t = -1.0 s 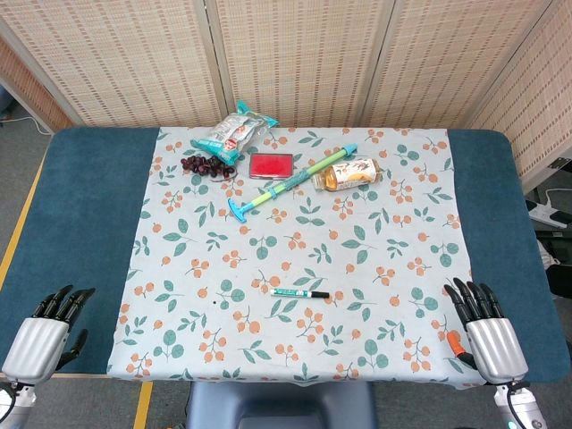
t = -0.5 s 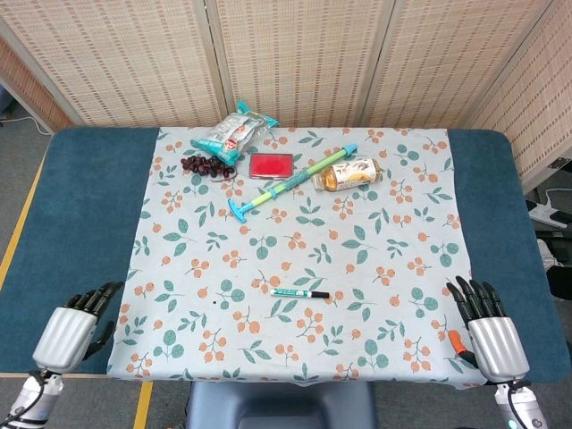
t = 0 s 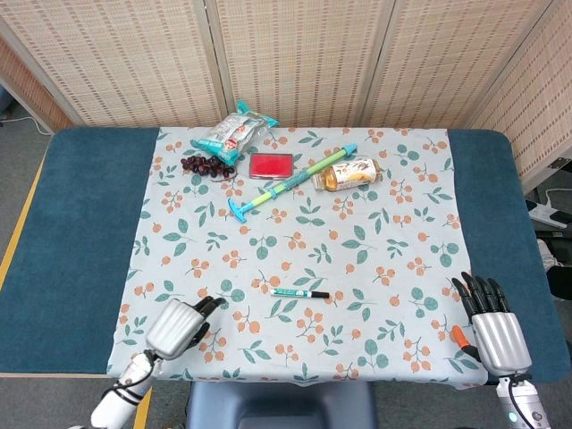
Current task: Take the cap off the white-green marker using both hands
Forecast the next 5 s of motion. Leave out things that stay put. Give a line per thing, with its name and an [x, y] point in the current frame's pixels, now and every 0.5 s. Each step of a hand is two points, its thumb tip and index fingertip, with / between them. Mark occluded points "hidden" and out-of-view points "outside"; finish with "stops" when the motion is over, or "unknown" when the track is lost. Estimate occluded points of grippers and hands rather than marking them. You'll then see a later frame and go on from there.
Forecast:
white-green marker: [296, 293] [296, 293] [296, 293] [296, 293] [294, 297] [293, 295] [285, 292] [277, 291] stops
black marker cap: [320, 295] [320, 295] [320, 295] [320, 295] [318, 302] [317, 298] [309, 294] [301, 294] stops
left robot hand: [207, 325]/[223, 300] [259, 307]/[271, 290] [273, 298]/[282, 285] [286, 299]/[293, 288] [285, 300]/[291, 289] [280, 298]/[288, 286] [271, 295]/[278, 283] [263, 294]/[270, 283] [263, 297]/[270, 286] [264, 298]/[271, 288] [260, 295]/[267, 283]
right robot hand: [455, 328]/[453, 280] [459, 324]/[459, 276] [462, 323]/[462, 274] [466, 321]/[466, 273] [466, 321]/[466, 273] [412, 320]/[406, 274] [347, 314]/[337, 281] [307, 308]/[300, 285] [302, 304]/[298, 286] stops

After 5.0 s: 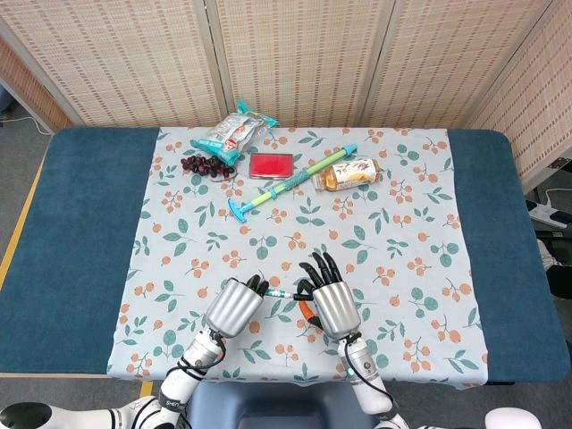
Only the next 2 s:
white-green marker: [276, 293] [250, 290] [226, 290] [226, 292] [226, 295]
black marker cap: [302, 298] [321, 295] [318, 290] [313, 277] [313, 276]
left robot hand: [260, 295]/[267, 283] [235, 293]/[242, 281] [213, 294]/[218, 282] [210, 296]/[218, 279] [206, 298]/[219, 273]
right robot hand: [302, 302]/[299, 289] [320, 300]/[318, 286] [320, 303]/[316, 280] [324, 305]/[317, 266] [333, 309]/[327, 268]

